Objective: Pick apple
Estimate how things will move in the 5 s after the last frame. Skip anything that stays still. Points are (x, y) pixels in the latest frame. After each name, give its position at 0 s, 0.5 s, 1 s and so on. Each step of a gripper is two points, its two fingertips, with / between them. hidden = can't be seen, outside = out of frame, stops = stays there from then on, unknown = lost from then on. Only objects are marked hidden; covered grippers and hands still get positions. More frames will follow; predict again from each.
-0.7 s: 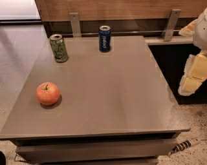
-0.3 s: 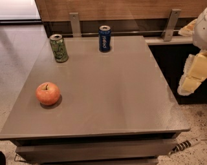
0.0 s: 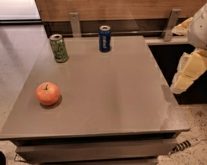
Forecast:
robot gripper: (172, 31)/(174, 91) (154, 35)/(154, 91) (134, 39)/(131, 94) (117, 43)/(111, 98) (108, 46)/(103, 100) (98, 50)/(90, 101) (86, 58)/(78, 104) (75, 65)/(66, 108) (63, 69)/(55, 112) (53, 73)/(45, 115) (44, 81)/(39, 111)

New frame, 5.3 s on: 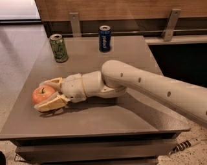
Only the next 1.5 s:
red apple: (44, 97) (43, 97) (42, 96) (41, 94)
robot gripper: (40, 85)/(36, 107) (38, 86)/(35, 107) (37, 84)/(33, 106) (36, 82)/(32, 104)

